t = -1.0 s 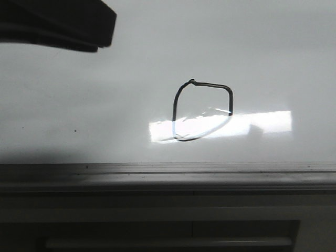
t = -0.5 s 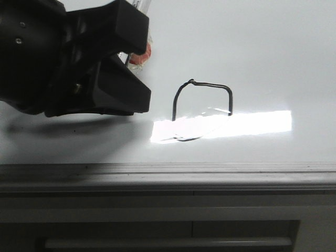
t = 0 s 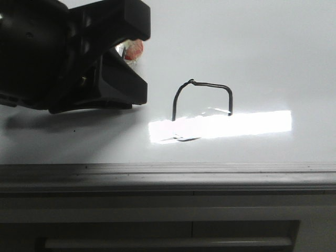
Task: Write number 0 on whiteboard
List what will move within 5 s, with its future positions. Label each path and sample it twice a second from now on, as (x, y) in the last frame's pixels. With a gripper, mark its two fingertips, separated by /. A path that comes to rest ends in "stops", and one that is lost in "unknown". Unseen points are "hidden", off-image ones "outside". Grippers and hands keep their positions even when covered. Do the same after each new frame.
white marker with taped red piece: (122, 47) (130, 66) (138, 101) (142, 114) (142, 114) (142, 114) (142, 114) (142, 114) (143, 114) stops
black robot gripper: (146, 93)/(150, 23) (152, 103)/(156, 38) (170, 89)/(159, 24) (151, 55)/(138, 12) (107, 8)/(100, 2) outside outside outside outside outside outside

